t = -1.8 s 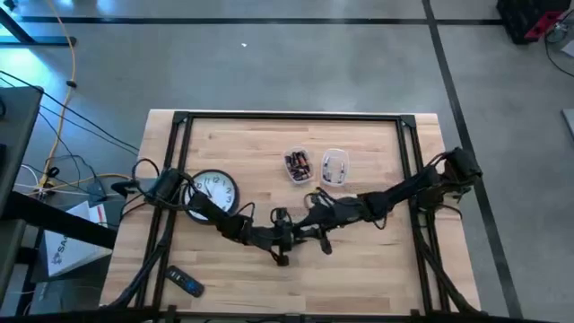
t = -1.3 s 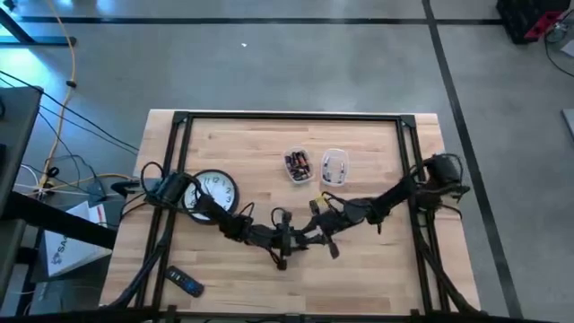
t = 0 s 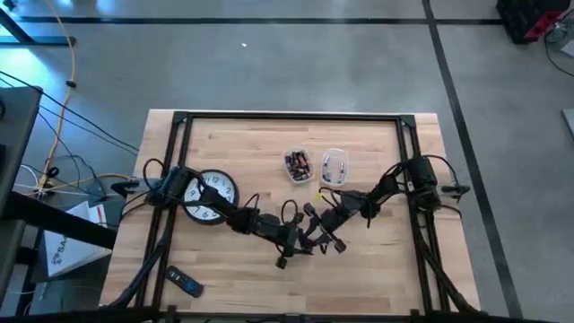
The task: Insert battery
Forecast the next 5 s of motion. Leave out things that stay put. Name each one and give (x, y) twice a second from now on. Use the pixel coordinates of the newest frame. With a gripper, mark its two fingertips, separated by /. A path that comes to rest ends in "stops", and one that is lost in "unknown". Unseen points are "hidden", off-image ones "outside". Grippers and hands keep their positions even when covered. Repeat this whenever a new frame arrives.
black flashlight with strap: (305, 246) (305, 246) (305, 247) (299, 243) (294, 236) (292, 230) (291, 223) (287, 222) stops
left gripper: (313, 248)/(312, 255) (312, 248)/(311, 255) (311, 248)/(310, 255) (306, 242)/(306, 249) (299, 234)/(301, 240) (296, 227)/(299, 232) (293, 220)/(297, 224) (292, 219)/(294, 228) (294, 215)/(295, 223) stops
right gripper: (302, 240)/(307, 246) (301, 240)/(306, 247) (301, 241)/(305, 247) (296, 238)/(300, 246) (291, 230)/(294, 240) (289, 221)/(292, 231) (289, 214)/(291, 222) (297, 204)/(297, 216) (289, 205)/(292, 216) (284, 208)/(290, 218) (283, 209)/(288, 219)

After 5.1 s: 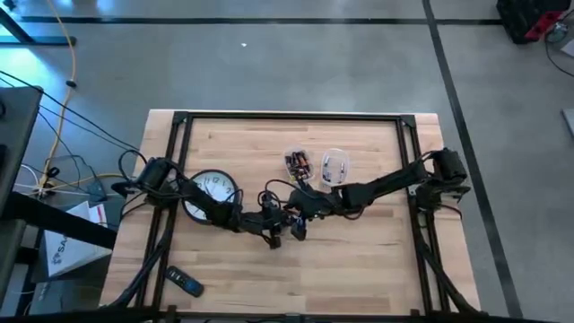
black flashlight with strap: (289, 218) (289, 218) (289, 218) (288, 219) (290, 223) (294, 228) (298, 232) (304, 237) (306, 241) (305, 240) (300, 235)
left gripper: (295, 214)/(296, 223) (295, 214)/(296, 223) (295, 213)/(296, 224) (291, 213)/(293, 227) (296, 217)/(296, 231) (302, 223)/(301, 236) (307, 230)/(306, 239) (311, 237)/(310, 244) (313, 242)/(312, 249) (312, 241)/(312, 248) (309, 234)/(309, 241)
right gripper: (283, 209)/(288, 219) (282, 210)/(286, 218) (282, 211)/(285, 218) (282, 212)/(286, 219) (285, 217)/(289, 224) (289, 224)/(293, 229) (295, 227)/(299, 233) (301, 231)/(306, 237) (304, 234)/(309, 242) (303, 234)/(307, 241) (298, 228)/(302, 235)

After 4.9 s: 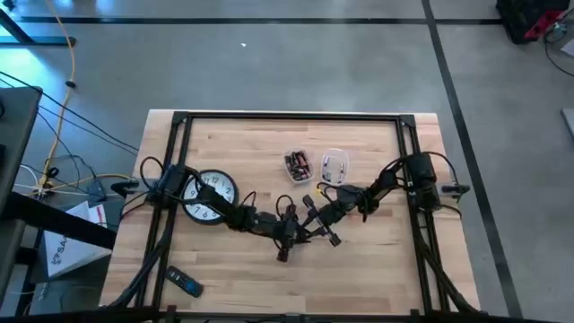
black flashlight with strap: (301, 236) (297, 230) (296, 227) (292, 221) (290, 219) (289, 218) (288, 217) (290, 224) (293, 230) (293, 228) (289, 216)
left gripper: (309, 235)/(309, 242) (305, 228)/(307, 234) (304, 225)/(307, 233) (299, 217)/(302, 227) (295, 214)/(300, 228) (286, 210)/(291, 225) (288, 211)/(291, 224) (292, 218)/(292, 229) (296, 227)/(294, 237) (298, 225)/(296, 234) (294, 213)/(295, 222)
right gripper: (299, 230)/(303, 237) (294, 223)/(298, 230) (293, 221)/(297, 228) (289, 217)/(292, 224) (288, 213)/(290, 221) (286, 211)/(289, 220) (285, 211)/(288, 219) (287, 216)/(291, 224) (291, 223)/(295, 231) (292, 220)/(296, 229) (286, 208)/(290, 217)

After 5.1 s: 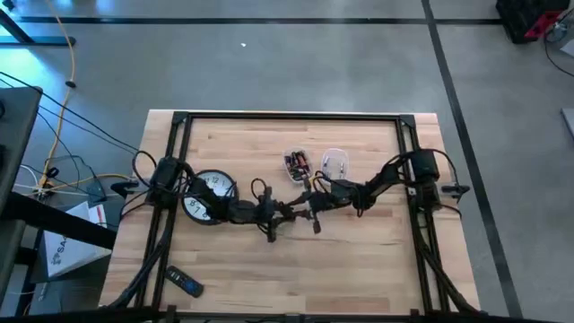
black flashlight with strap: (288, 213) (285, 199) (284, 193) (285, 195) (290, 211) (297, 240) (302, 257) (302, 257) hidden hidden hidden
left gripper: (293, 210)/(294, 219) (287, 194)/(291, 203) (285, 187)/(289, 194) (287, 188)/(291, 196) (293, 205)/(296, 214) (302, 237)/(301, 246) (308, 256)/(306, 263) stops
right gripper: (285, 205)/(289, 214) (284, 191)/(287, 200) (285, 185)/(286, 194) (288, 184)/(288, 196) (294, 199)/(296, 215) (300, 233)/(309, 250) (300, 251)/(309, 260) (300, 253)/(309, 257) stops

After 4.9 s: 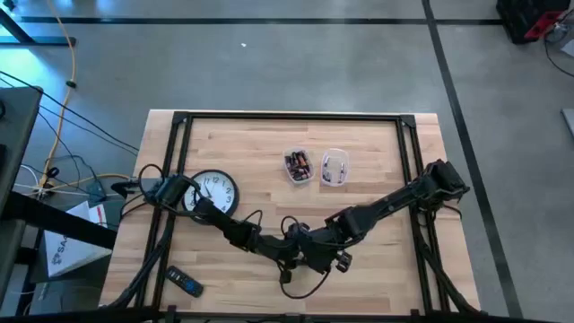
left gripper: (308, 256)/(306, 263) (308, 252)/(307, 259) (307, 245)/(308, 252) (306, 241)/(308, 248) (306, 237)/(308, 244) (307, 240)/(309, 247) (312, 247)/(312, 254) stops
right gripper: (299, 251)/(307, 256) (299, 247)/(305, 254) (300, 240)/(301, 249) (301, 235)/(299, 245) (302, 231)/(297, 242) (300, 230)/(304, 246) (302, 240)/(313, 252) (305, 243)/(313, 250) stops

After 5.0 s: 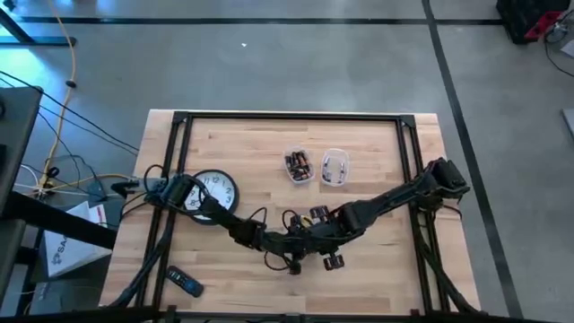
right gripper: (307, 241)/(309, 250) (309, 238)/(307, 247) (310, 235)/(308, 248) (305, 232)/(314, 248) (304, 235)/(316, 245) (305, 236)/(314, 244) (306, 237)/(313, 244) (306, 236)/(312, 244) (309, 235)/(310, 244) (311, 232)/(307, 244) (309, 229)/(310, 244)

